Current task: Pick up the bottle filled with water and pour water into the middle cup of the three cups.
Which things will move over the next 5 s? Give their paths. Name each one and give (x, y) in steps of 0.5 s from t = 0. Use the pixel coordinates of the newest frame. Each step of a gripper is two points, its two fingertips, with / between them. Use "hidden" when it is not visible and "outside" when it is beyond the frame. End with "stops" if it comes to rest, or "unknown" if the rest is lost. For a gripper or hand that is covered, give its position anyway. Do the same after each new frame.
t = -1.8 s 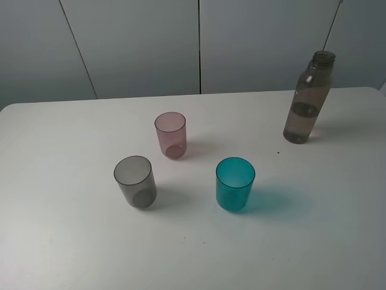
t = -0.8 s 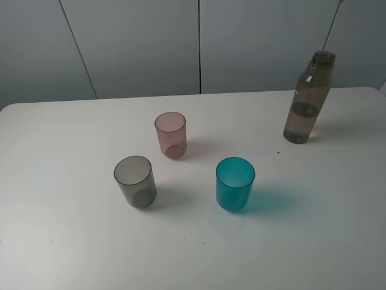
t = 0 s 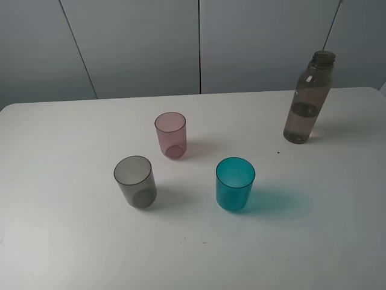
black robot gripper: outside outside outside (296, 129)/(309, 116) (291, 135)/(309, 123) (288, 136)/(312, 125) (286, 138)/(318, 129) (288, 126)/(325, 123) (282, 116)/(323, 115) (286, 111)/(326, 112) (284, 108)/(325, 109)

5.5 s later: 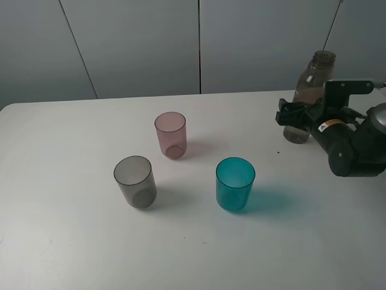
smoky brown transparent bottle: (309, 98) (308, 98) (288, 91) (242, 69) (221, 74) (216, 83) (216, 86) (216, 88) (215, 89) (216, 89) (217, 86)
black robot gripper: (283, 104)/(325, 106) (285, 103)/(321, 105) (270, 98)/(301, 96) (230, 83)/(259, 72) (220, 91)/(234, 64) (221, 98)/(224, 67) (222, 100)/(220, 68) (224, 101)/(216, 71) (225, 101)/(214, 72) (226, 101)/(214, 73) (227, 99)/(213, 71)

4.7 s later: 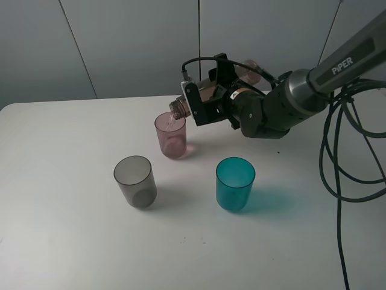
smoky brown transparent bottle: (217, 89) (218, 84) (214, 81) (208, 80) (207, 79) (205, 80) (202, 74) (222, 65) (241, 70) (240, 88) (240, 93)
black robot gripper: (227, 101)/(213, 73) (227, 97)/(212, 69) (224, 93)/(208, 68) (220, 91)/(202, 68) (220, 89)/(200, 67) (216, 91)/(203, 64) (206, 92)/(211, 62) (212, 84)/(232, 62) (223, 85)/(249, 72) (222, 100)/(247, 90) (222, 105)/(248, 94)

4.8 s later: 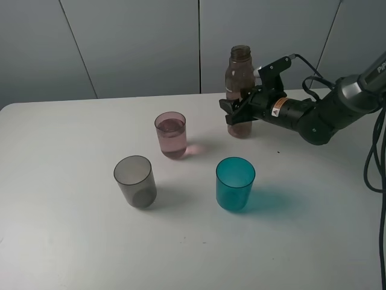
black robot gripper: (222, 103)/(247, 94) (222, 108)/(251, 95) (236, 112)/(264, 102) (251, 116)/(277, 109) outside outside outside outside outside outside outside

